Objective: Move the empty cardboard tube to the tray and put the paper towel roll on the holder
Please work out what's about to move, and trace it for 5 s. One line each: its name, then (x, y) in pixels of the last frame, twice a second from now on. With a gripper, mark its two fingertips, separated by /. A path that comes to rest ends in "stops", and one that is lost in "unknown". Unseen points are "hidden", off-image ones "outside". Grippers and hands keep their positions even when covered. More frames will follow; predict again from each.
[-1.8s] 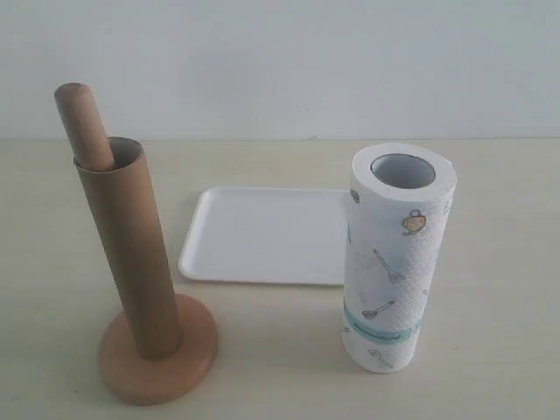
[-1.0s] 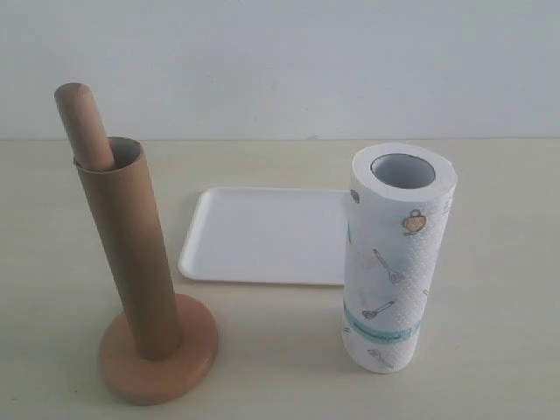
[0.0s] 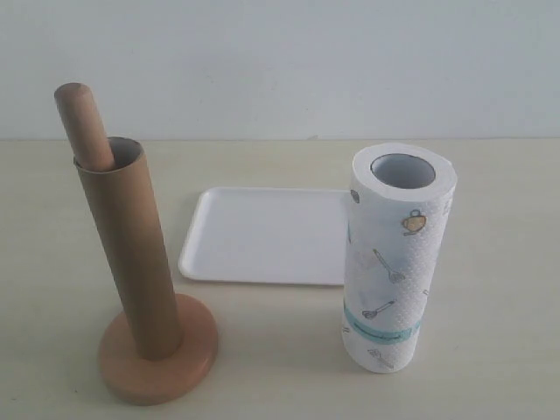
brown cardboard tube: (133, 249) (133, 249) (133, 249) (133, 249) (133, 249) (133, 249) (133, 249) (131, 246) (99, 129) hidden hidden
robot's left gripper: outside outside outside (55, 281)/(58, 283) (43, 252)/(111, 282) (80, 204)/(149, 242) (125, 234)/(185, 270) (135, 233)/(169, 252) (99, 101)/(136, 116) outside outside

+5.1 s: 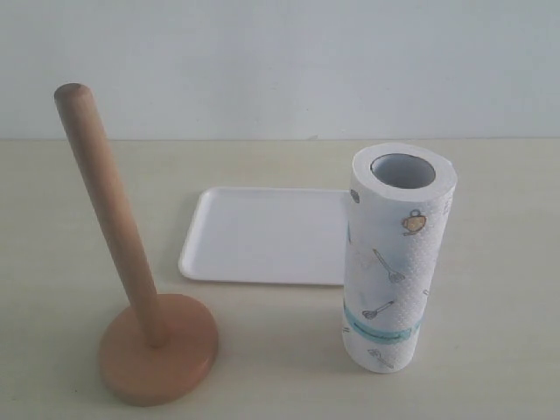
brown cardboard tube: hidden (242, 14) (263, 21) (259, 28) (272, 71) (268, 145) (267, 184) (268, 204) (272, 211) (282, 222) (283, 218)
robot's left gripper: outside outside outside outside/(300, 46) (277, 57)/(294, 101) (280, 133)/(288, 173) (276, 173)/(282, 210) (278, 193)/(284, 229) (285, 200)/(293, 236) (284, 202)/(292, 240) (271, 130)/(274, 141)

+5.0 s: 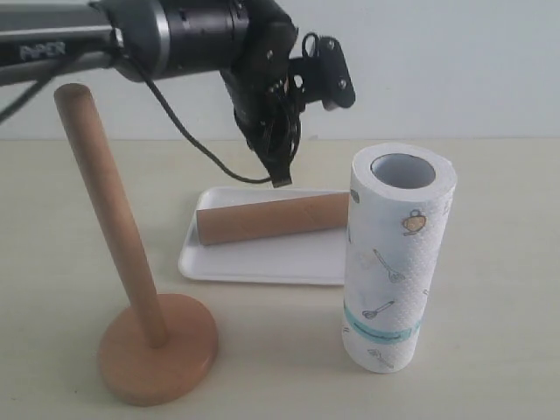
robot's left gripper: (271, 136)/(275, 153) outside outside outside outside outside outside outside outside outside outside

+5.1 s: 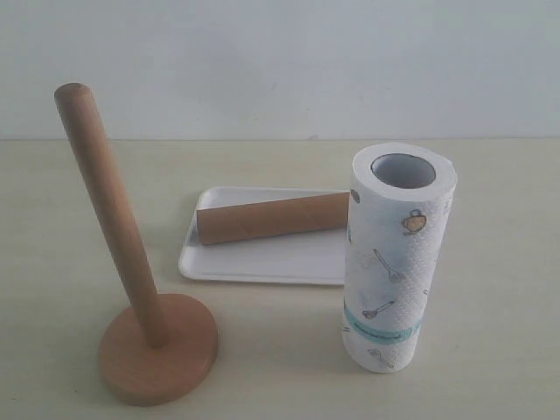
robot's right gripper: outside outside outside outside outside (519, 257)/(519, 257) (516, 258)/(516, 258) (481, 310)/(542, 270) (465, 317)/(556, 254) (478, 290)/outside (490, 197)/outside

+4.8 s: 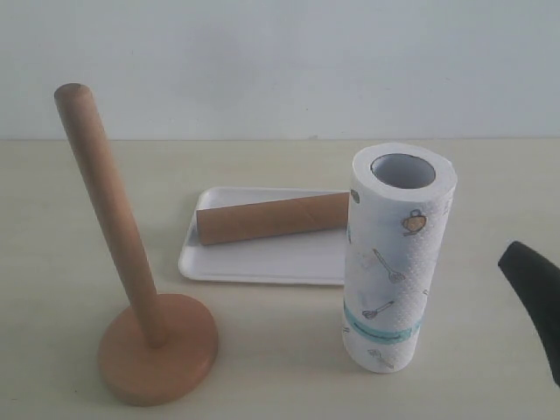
robot's right gripper: (503, 250)/outside (420, 264)/(500, 189) (415, 298)/(491, 235) (369, 292)/(425, 238) (346, 272)/(391, 216) (317, 276)/(361, 216) (317, 276)/(362, 215) (317, 276)/(362, 215) (323, 254)/(373, 203) (327, 244)/(379, 199) (334, 233)/(373, 204)

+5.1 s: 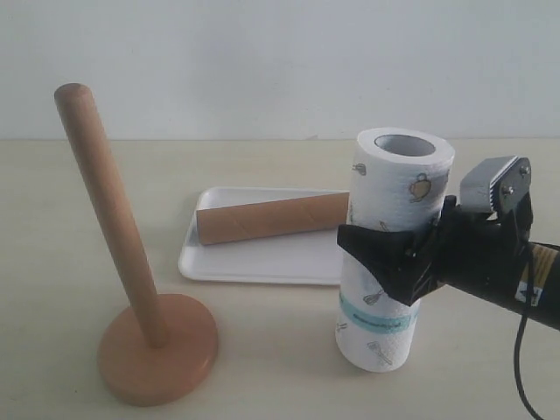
white printed paper towel roll: (390, 248) (380, 268) (400, 176) (318, 85) (197, 48) (92, 48) (55, 76) (72, 115) (92, 160) (108, 217) (121, 237)
robot's right gripper: (334, 232)/(372, 205) (322, 257)/(355, 219) (347, 163)/(389, 131) outside outside outside outside outside/(62, 8) (5, 138)/(93, 102) (36, 221)/(107, 177) (57, 240)/(124, 191)

